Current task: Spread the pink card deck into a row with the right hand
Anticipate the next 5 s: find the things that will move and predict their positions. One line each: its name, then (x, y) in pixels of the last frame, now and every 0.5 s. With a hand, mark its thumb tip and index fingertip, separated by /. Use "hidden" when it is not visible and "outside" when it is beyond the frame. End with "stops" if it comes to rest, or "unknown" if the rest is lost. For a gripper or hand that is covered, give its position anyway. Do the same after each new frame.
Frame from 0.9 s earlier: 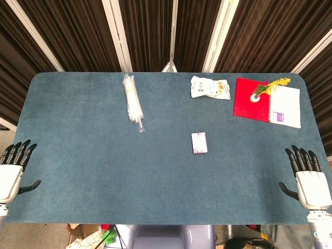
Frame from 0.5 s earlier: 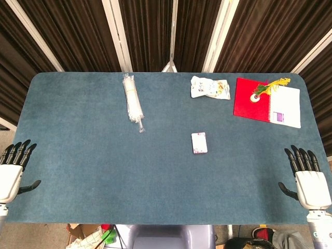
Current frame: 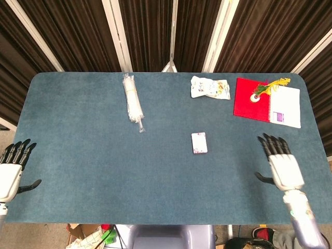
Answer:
pink card stack: (199, 143) (199, 143) (199, 143) (199, 143) (199, 143) (198, 144) (203, 142) (217, 144) (216, 143) (215, 144) (220, 142)
pink card stack: (199, 143) (199, 143) (199, 143) (199, 143) (199, 143) (198, 145) (203, 142) (217, 144) stops
right hand: (256, 173)/(258, 137) (224, 162)/(218, 128) (207, 158)/(201, 127) (201, 156)/(195, 127) (200, 155)/(196, 129) (199, 156)/(196, 131) (204, 154)/(201, 129) (216, 156)/(216, 131) (217, 156)/(217, 130) (217, 156)/(217, 131) (222, 154)/(221, 130)

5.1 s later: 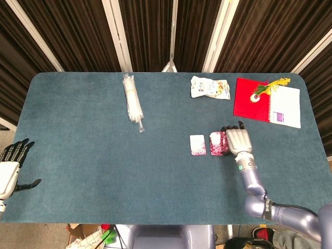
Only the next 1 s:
pink card stack: (222, 142) (238, 145) (236, 147)
right hand: (223, 154)/(222, 129) (241, 157)/(241, 132) (244, 161)/(246, 132)

